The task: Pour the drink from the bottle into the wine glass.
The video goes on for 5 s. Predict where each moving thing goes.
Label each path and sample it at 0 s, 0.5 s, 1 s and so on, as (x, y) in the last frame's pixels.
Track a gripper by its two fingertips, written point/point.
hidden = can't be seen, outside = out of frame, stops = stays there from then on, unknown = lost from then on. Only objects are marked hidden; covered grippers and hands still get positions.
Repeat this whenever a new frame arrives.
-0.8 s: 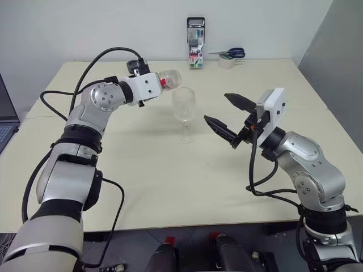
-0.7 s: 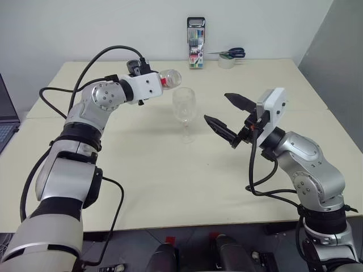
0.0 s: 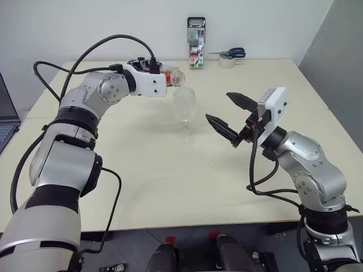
clear plastic bottle with red label: (155, 74) (155, 72) (154, 69) (155, 67) (155, 66) (156, 65) (156, 65) (159, 61) (162, 61) (155, 62) (122, 100)
left gripper: (157, 62)/(154, 84) (158, 61)/(153, 81) (159, 59)/(151, 79) (160, 57)/(150, 77) (161, 56)/(151, 75) (162, 56)/(151, 75) (163, 56)/(150, 74) (166, 52)/(154, 70) (159, 51)/(166, 71) (143, 59)/(166, 71) (109, 100)/(132, 101)
right gripper: (205, 114)/(226, 94) (206, 114)/(227, 93) (207, 113)/(228, 93) (207, 112)/(228, 93) (208, 113)/(228, 93) (208, 114)/(228, 94) (208, 115)/(228, 96) (208, 114)/(228, 95) (207, 116)/(227, 96) (205, 119)/(223, 99) (202, 145)/(215, 118)

